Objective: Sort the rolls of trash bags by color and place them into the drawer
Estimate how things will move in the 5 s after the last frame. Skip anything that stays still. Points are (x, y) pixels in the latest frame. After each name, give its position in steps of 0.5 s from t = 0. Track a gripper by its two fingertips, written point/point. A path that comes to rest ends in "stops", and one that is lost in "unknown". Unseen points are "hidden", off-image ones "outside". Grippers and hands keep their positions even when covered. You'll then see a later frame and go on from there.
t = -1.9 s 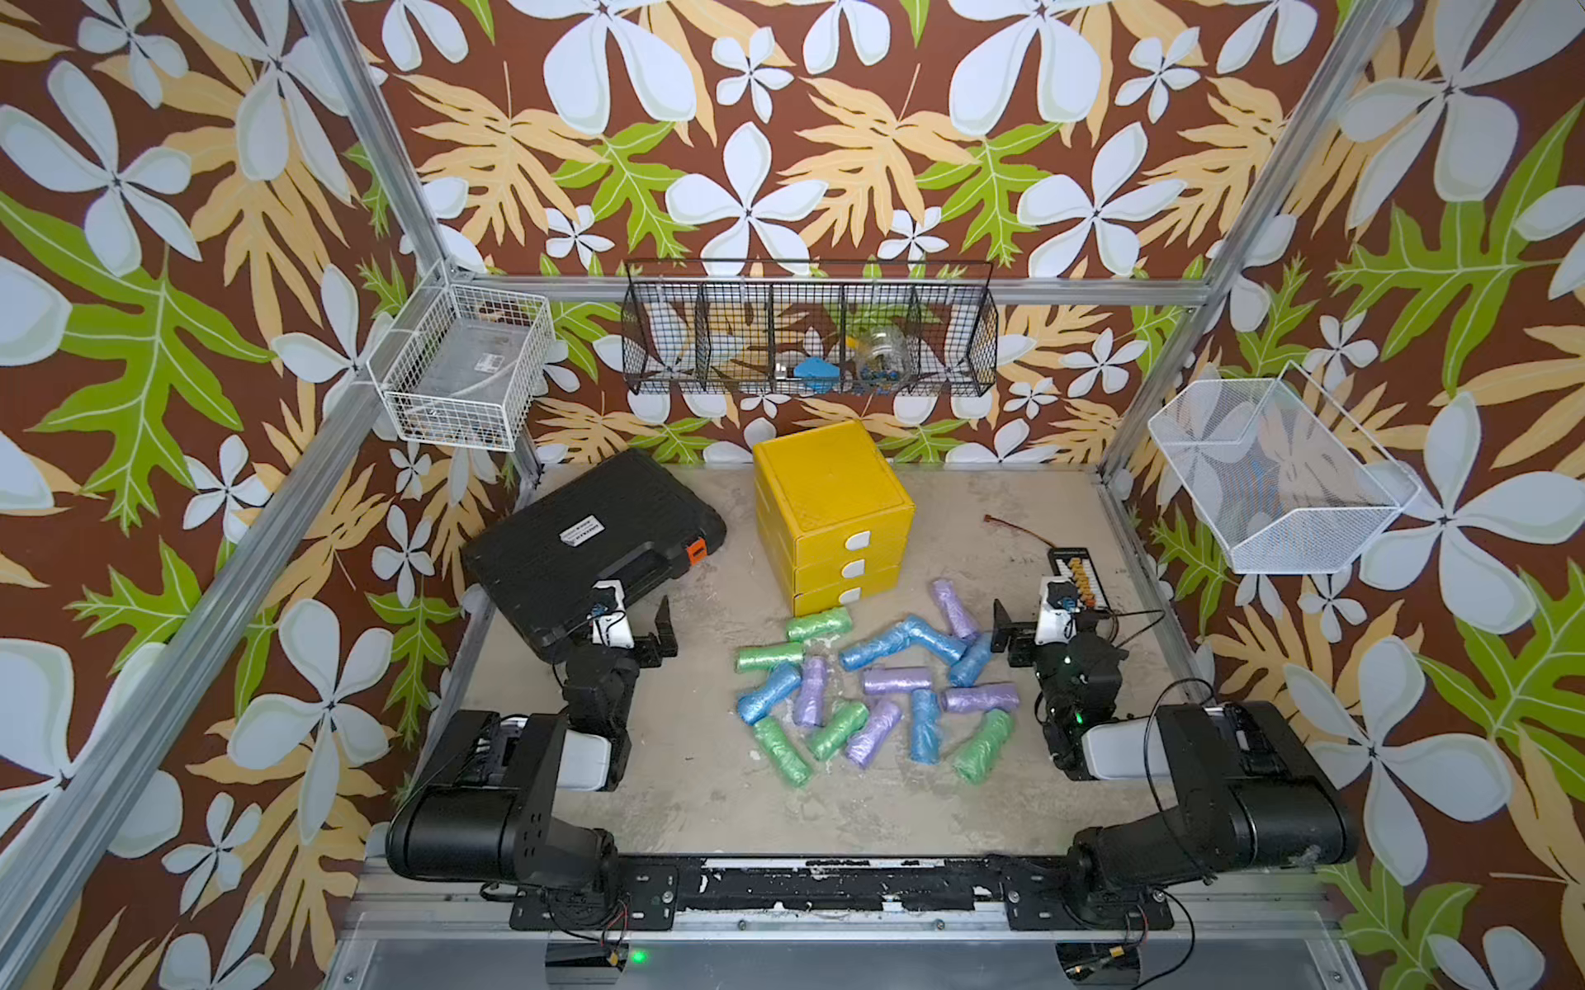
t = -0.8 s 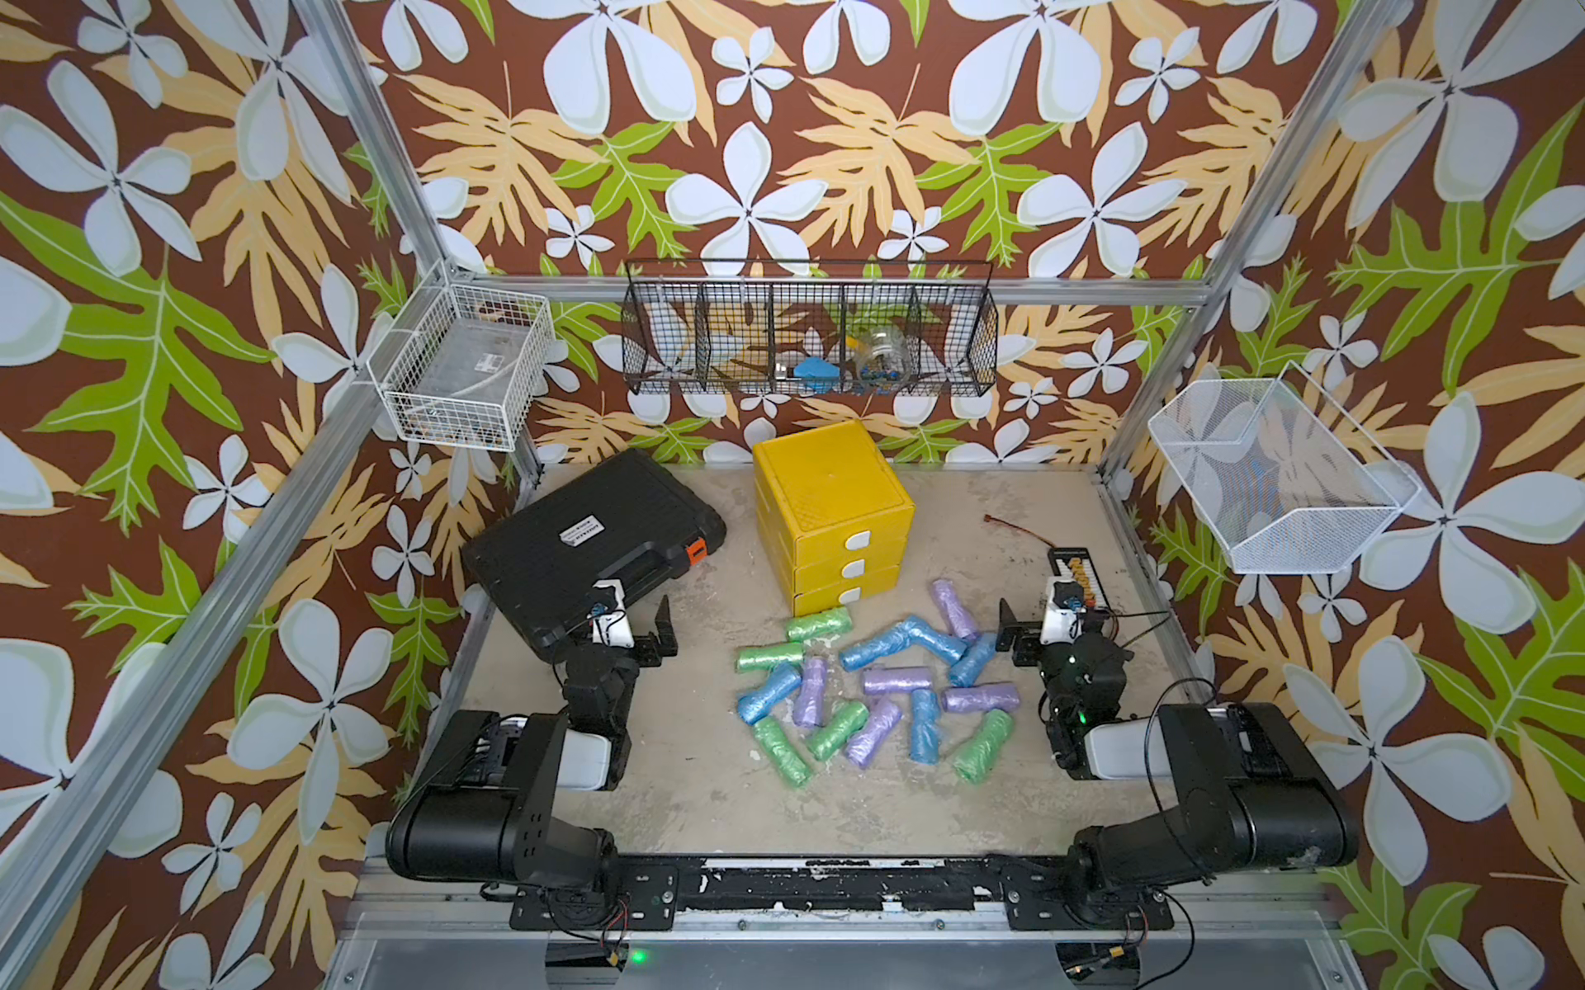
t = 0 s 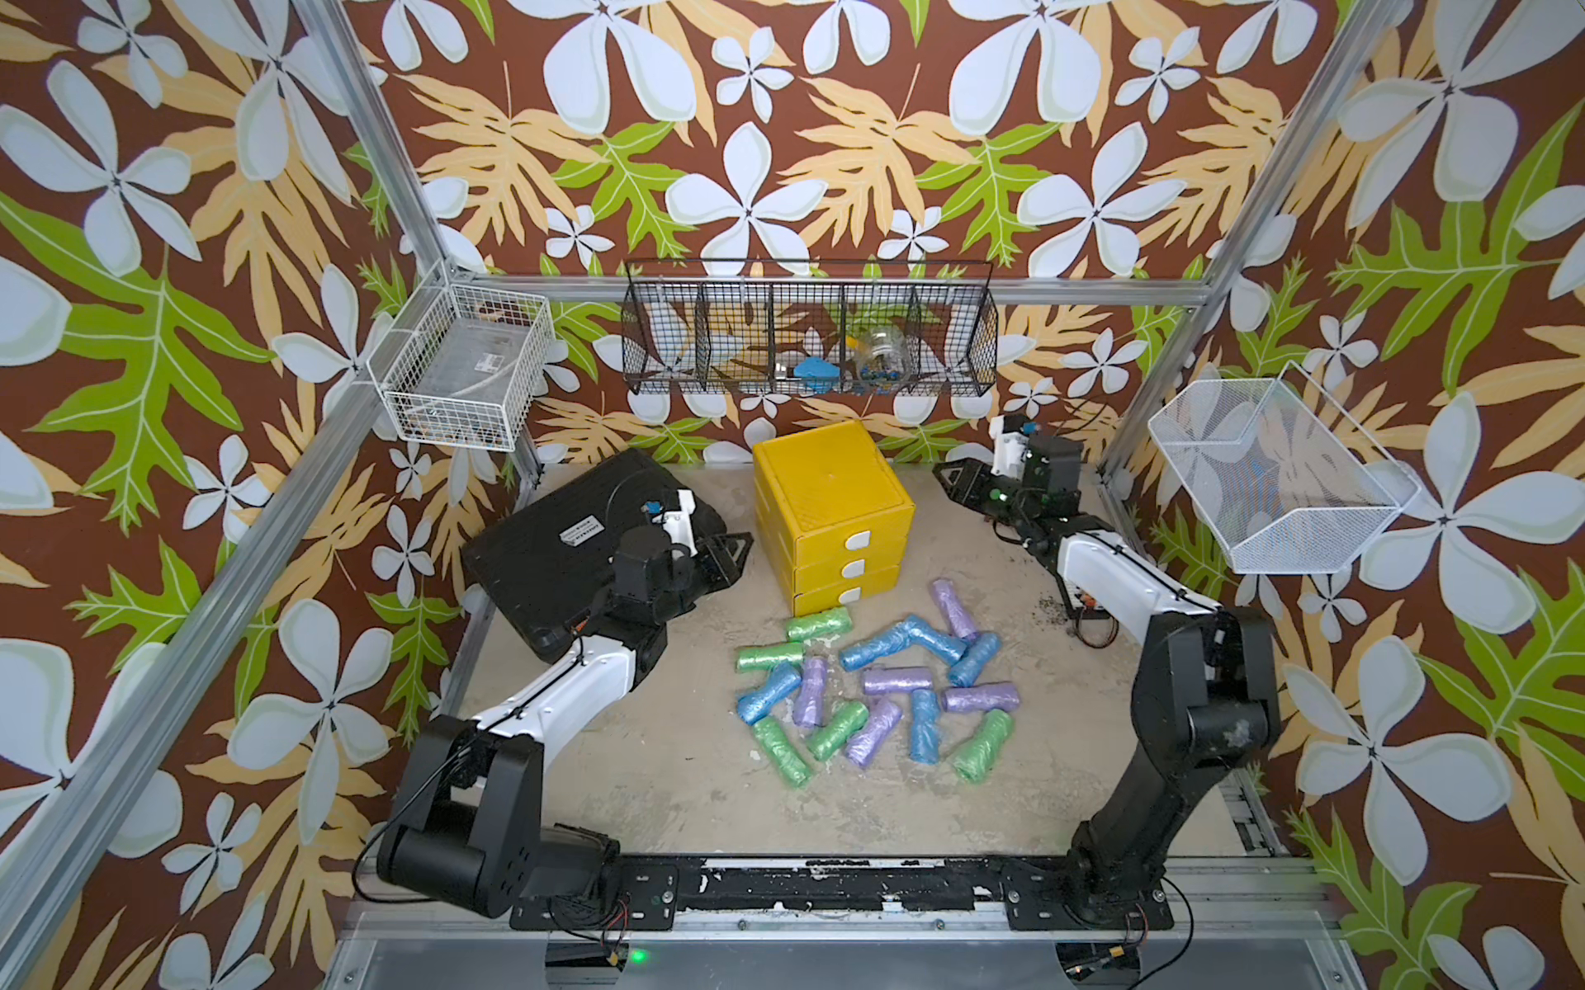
yellow drawer unit: (832, 515) (837, 512) (808, 535) (800, 544) (800, 544) (798, 542) stops
blue trash bag roll: (768, 693) (768, 693) (755, 707) (743, 715) stops
robot's left gripper: (736, 541)/(750, 535) (781, 542)/(794, 536) (759, 585)/(773, 579) (745, 578)/(762, 574) (718, 551)/(745, 547) (729, 534)/(757, 531) (737, 533)/(764, 531) (739, 517)/(769, 515) (719, 511)/(758, 510) stops
robot's right gripper: (935, 467)/(950, 474) (883, 474)/(894, 482) (847, 497)/(856, 502) (867, 488)/(884, 494) (902, 551)/(917, 557) (883, 534)/(895, 539) (869, 508)/(883, 514) (858, 547)/(880, 553) (845, 544)/(871, 553) (841, 539)/(863, 550) (846, 552)/(864, 563)

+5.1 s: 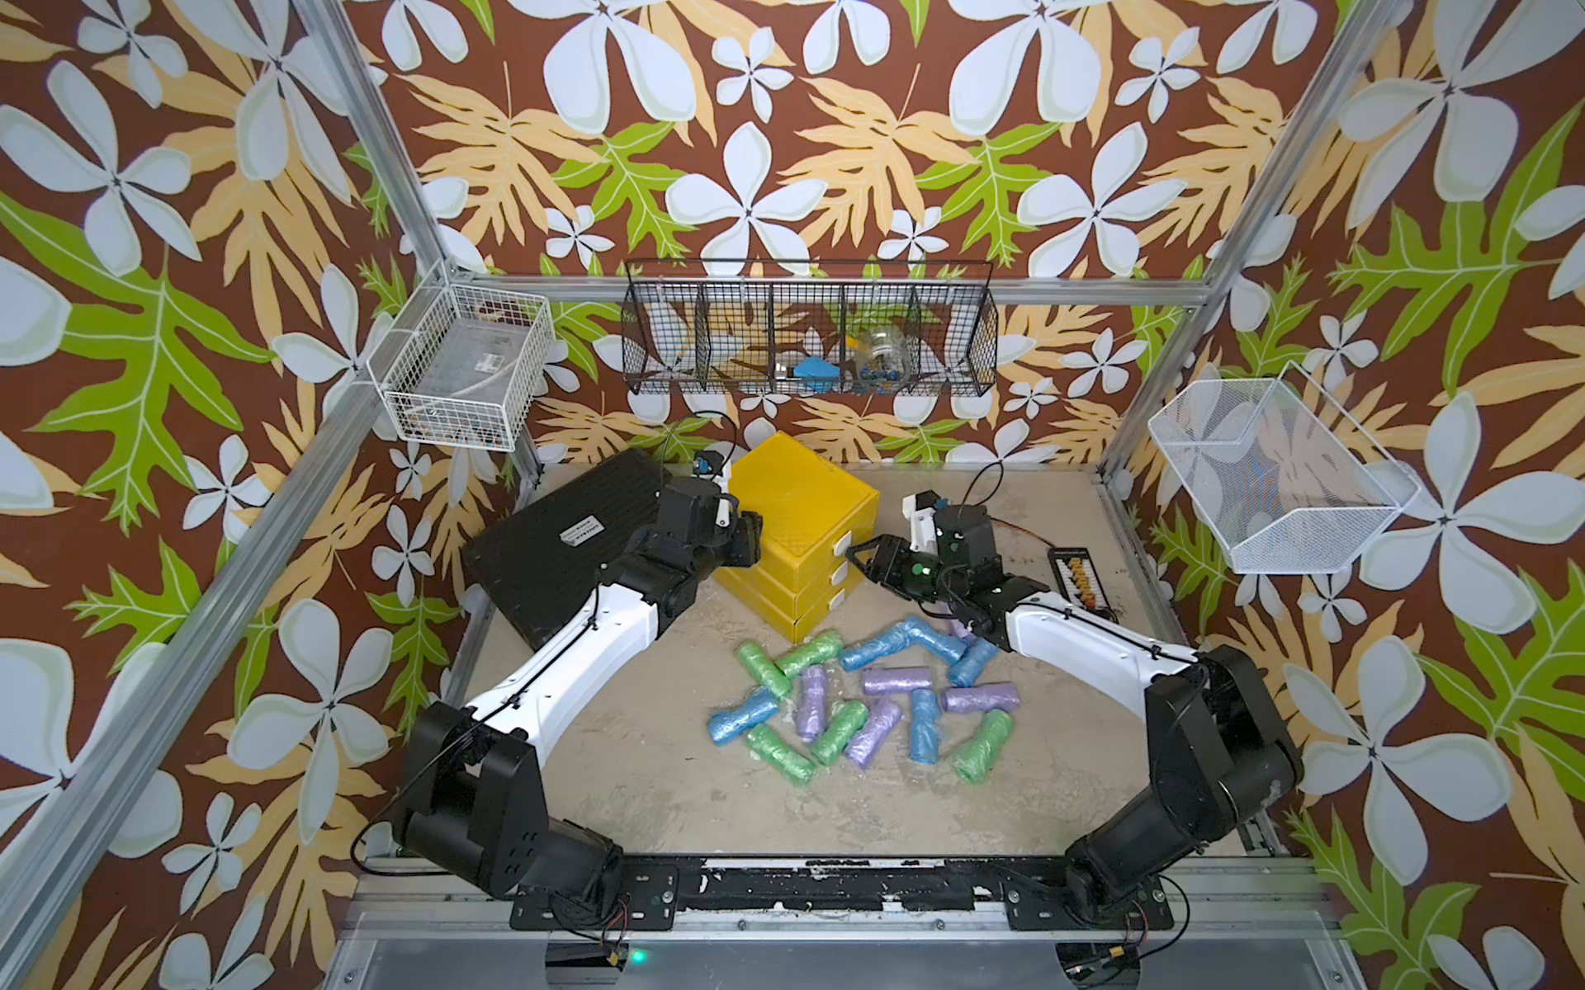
robot's left gripper: (724, 520)/(760, 521) (725, 520)/(761, 521) (727, 520)/(763, 520) (728, 519)/(763, 518) (728, 519)/(763, 518) (728, 519)/(763, 519) (727, 519)/(762, 518) (728, 517)/(763, 516) (731, 515)/(765, 514) (728, 515)/(763, 514) (755, 504)/(790, 505)

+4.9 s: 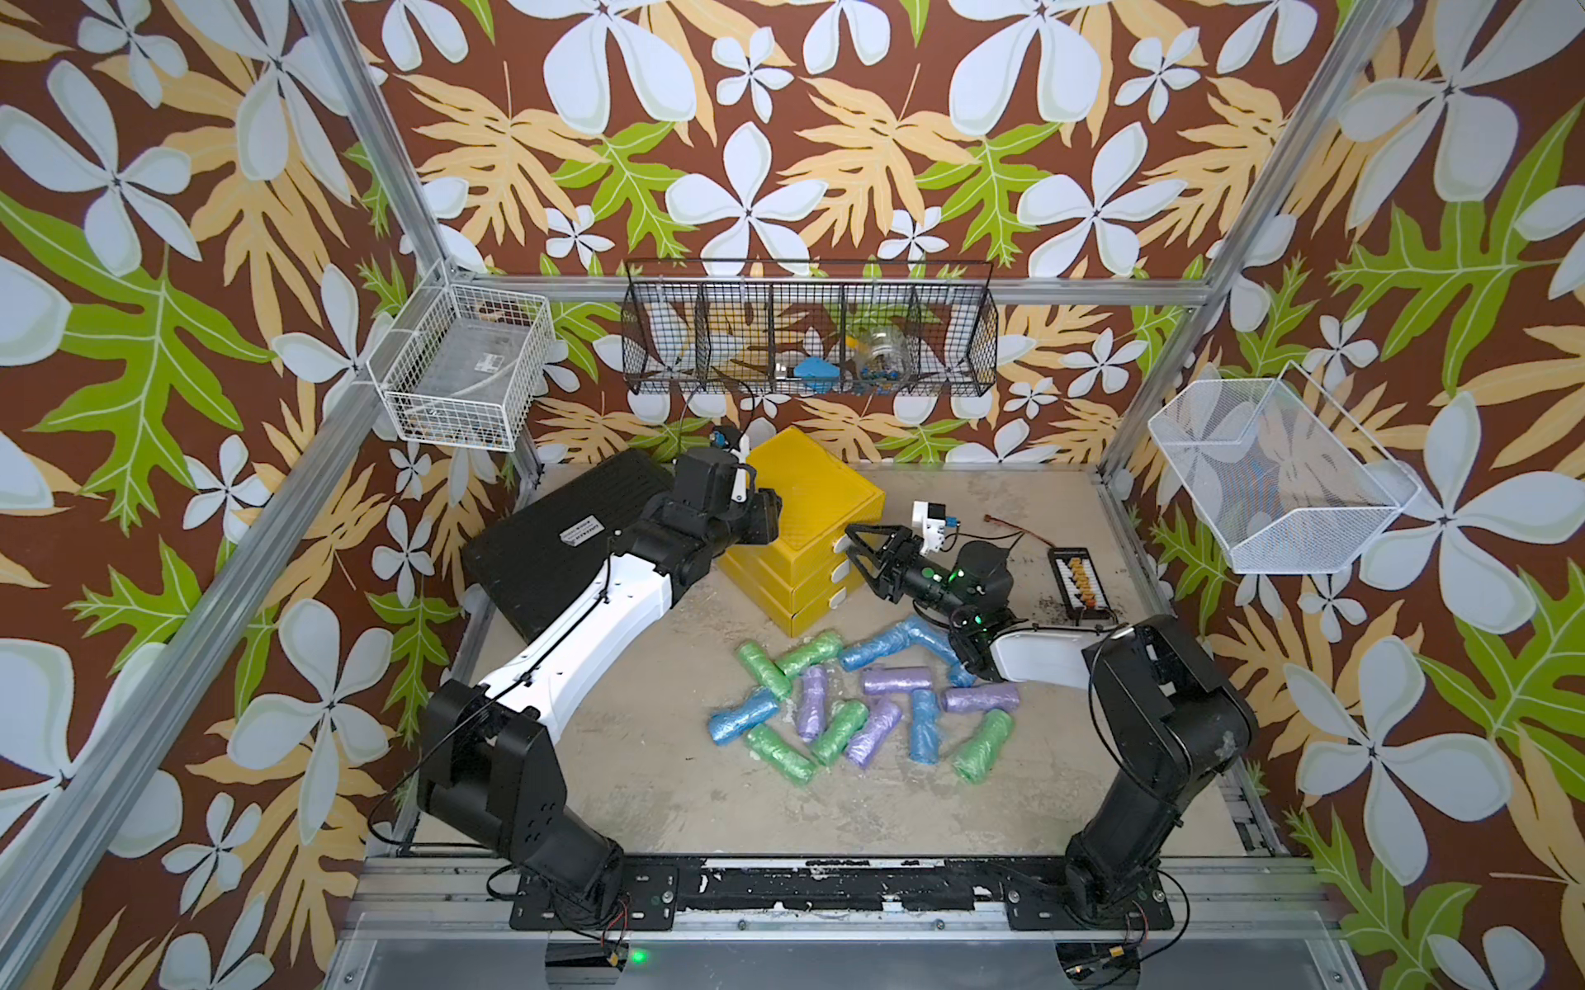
robot's left gripper: (746, 502)/(781, 502) (770, 501)/(804, 503) (770, 497)/(803, 500) (770, 496)/(804, 499) (770, 495)/(804, 497) (770, 495)/(804, 497) (770, 495)/(804, 497) (770, 495)/(804, 497) (757, 488)/(793, 488) (712, 627)/(747, 627) (718, 650)/(750, 647)
robot's right gripper: (847, 529)/(848, 550) (844, 529)/(847, 550) (840, 529)/(842, 544) (849, 539)/(849, 550) (884, 564)/(884, 575) (899, 580)/(899, 591) (909, 587)/(910, 598) (912, 573)/(918, 594) (934, 558)/(951, 573) (960, 658)/(987, 664) (980, 711)/(1009, 722)

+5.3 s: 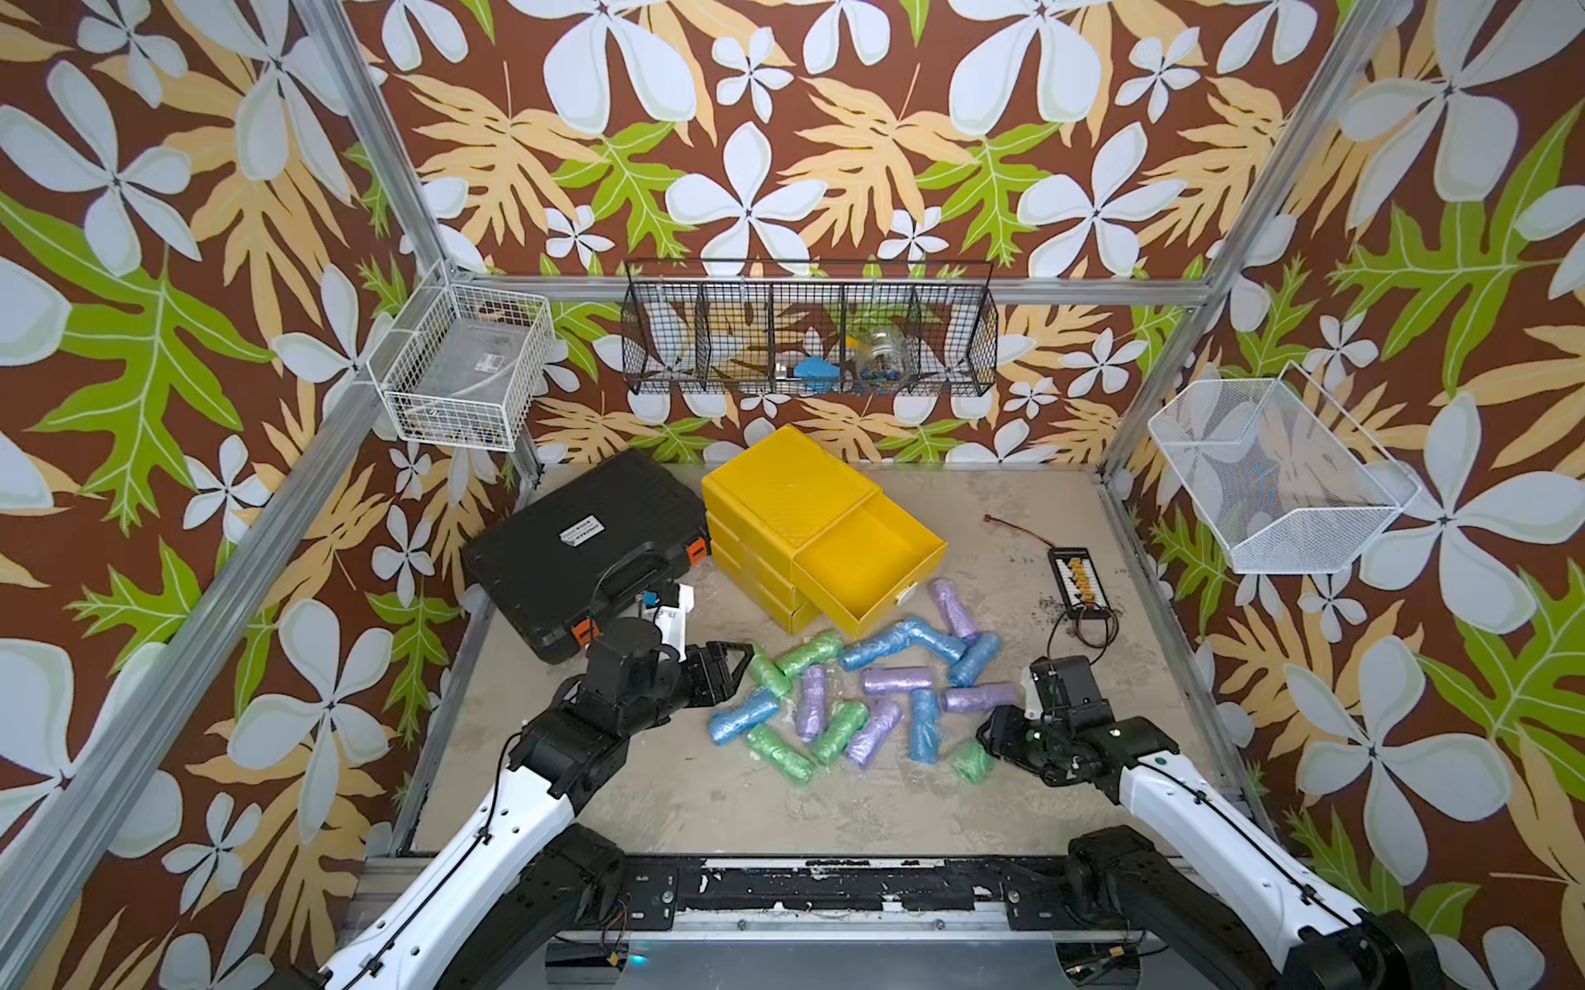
green trash bag roll: (983, 745) (996, 708) (993, 623) (883, 512) (849, 538) (846, 557) stops
robot's left gripper: (722, 653)/(752, 649) (722, 656)/(752, 652) (734, 642)/(762, 638) (737, 634)/(765, 630) (727, 654)/(755, 649) (727, 661)/(755, 655) (729, 695)/(752, 685) (730, 728)/(744, 707) (734, 743)/(749, 720) (749, 757)/(765, 734) (753, 754)/(768, 733)
robot's right gripper: (978, 735)/(1006, 749) (984, 727)/(998, 734) (994, 612)/(1002, 614) (861, 483)/(869, 480) (837, 532)/(845, 526) (829, 564)/(844, 551) (839, 540)/(862, 524) (896, 559)/(928, 544) (908, 597)/(939, 584) (893, 622)/(922, 607) (897, 623)/(925, 608)

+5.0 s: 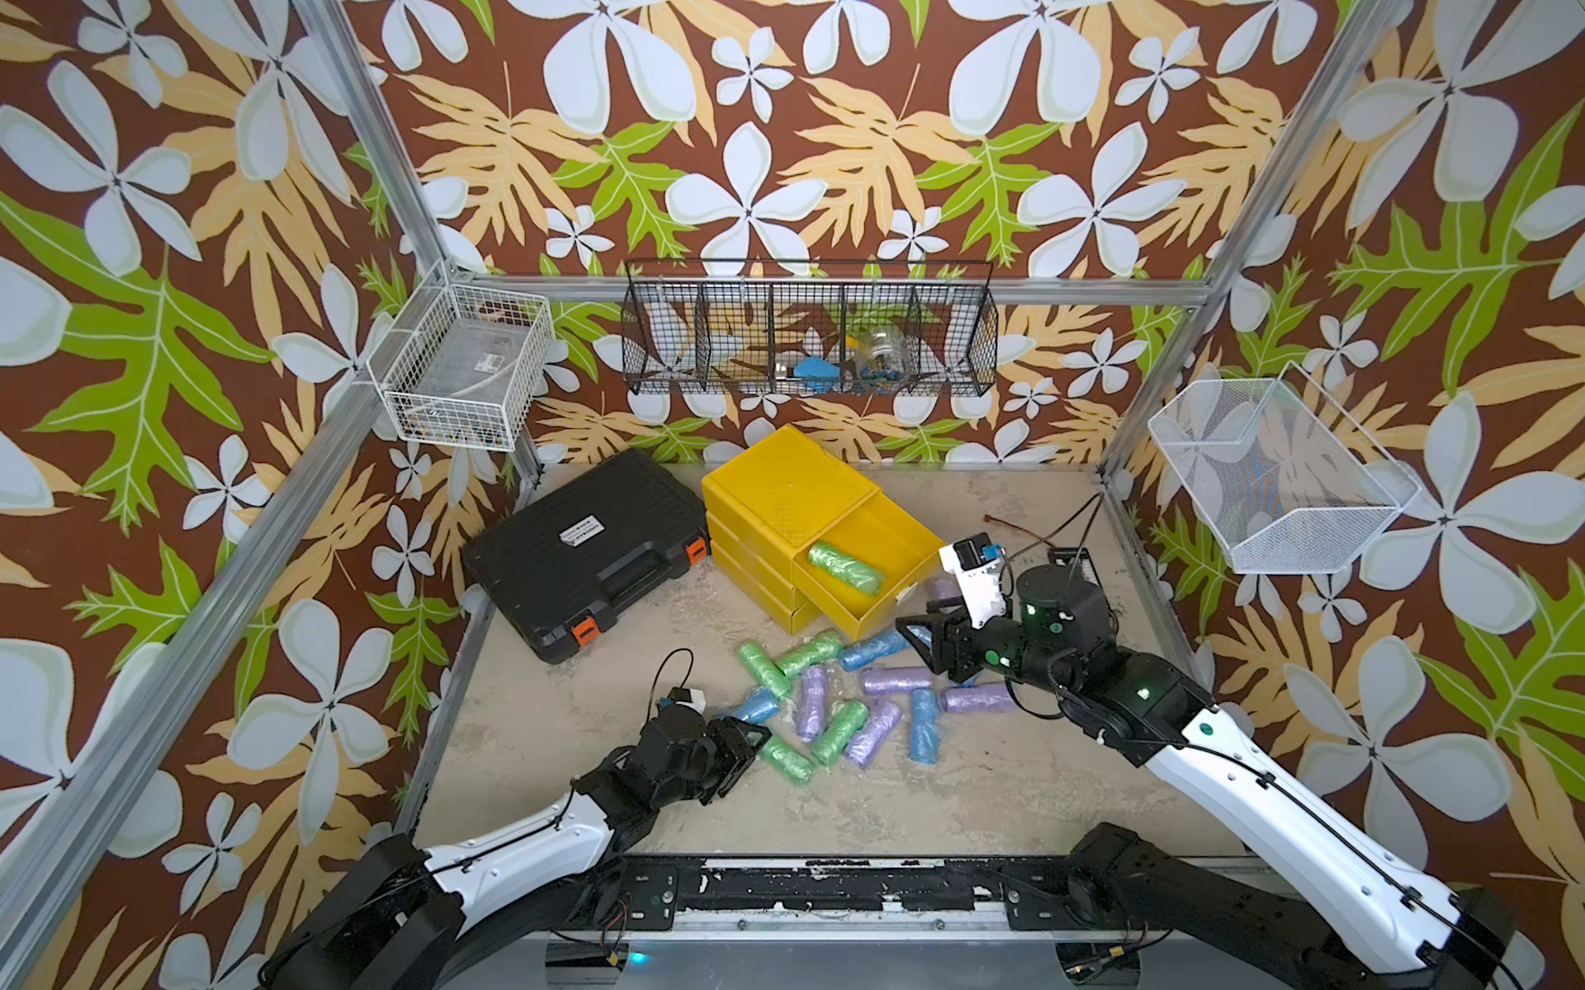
green trash bag roll: (780, 752) (783, 752) (794, 723) (810, 683) (836, 671) (850, 643) (854, 557) (871, 537) stops
robot's left gripper: (753, 754)/(768, 733) (757, 752)/(767, 739) (768, 738)/(769, 735) (788, 674)/(790, 672) (821, 648)/(823, 647) (826, 646)/(831, 644) (786, 630)/(817, 617) (773, 677)/(804, 665) (777, 682)/(806, 671) (776, 682)/(803, 673) (752, 668)/(780, 656)
robot's right gripper: (897, 623)/(925, 608) (896, 623)/(925, 608) (891, 626)/(919, 610) (854, 647)/(873, 624) (838, 662)/(852, 641) (838, 655)/(841, 650) (844, 552)/(850, 547) (868, 529)/(875, 523) (857, 544)/(870, 534) (857, 523)/(882, 507) (892, 564)/(922, 548)

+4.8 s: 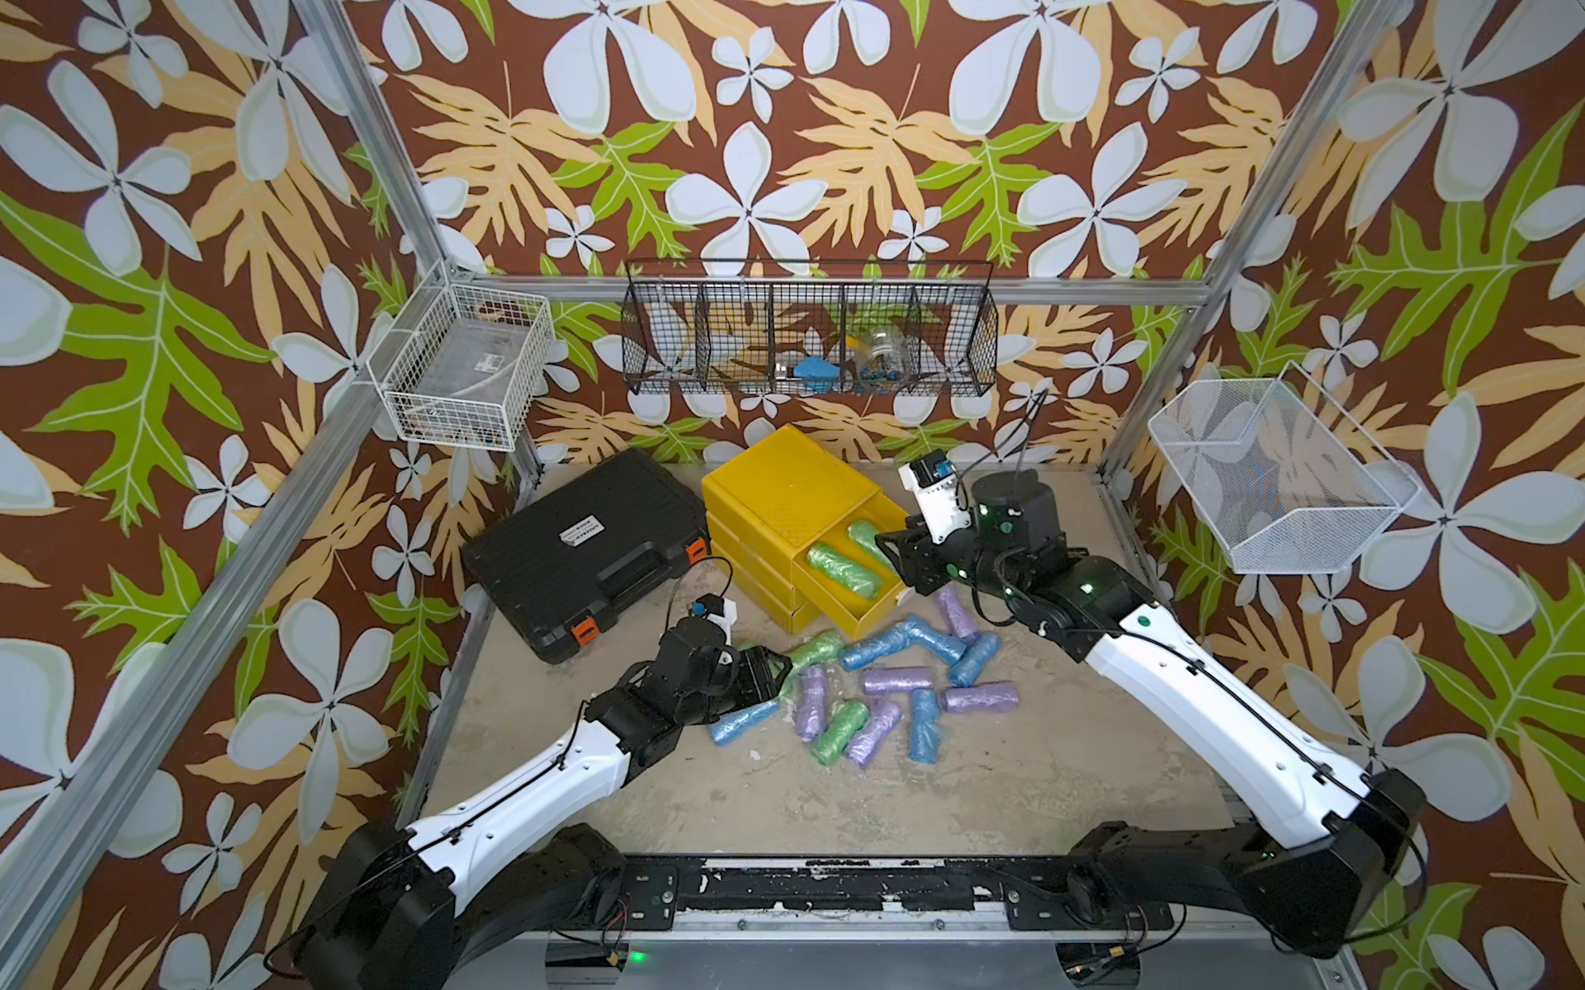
green trash bag roll: (763, 668) (768, 668) (768, 668) (767, 664) (766, 645) (771, 630) (787, 620) (802, 611) (827, 559) (846, 533) (842, 556)
robot's left gripper: (762, 672)/(790, 662) (748, 665)/(774, 651) (750, 667)/(775, 653) (756, 660)/(774, 648) (758, 646)/(764, 643) (769, 602)/(776, 599) (801, 590)/(805, 588) (805, 589)/(807, 587) (770, 573)/(790, 561) (751, 634)/(773, 620) (751, 653)/(772, 640)
robot's right gripper: (877, 540)/(905, 524) (909, 588)/(939, 571) (923, 595)/(953, 577) (919, 606)/(947, 590) (906, 614)/(931, 597) (855, 626)/(870, 606) (808, 634)/(820, 614) (795, 631)/(803, 617) (808, 582)/(814, 576) (840, 538)/(850, 529) (839, 577)/(853, 562)

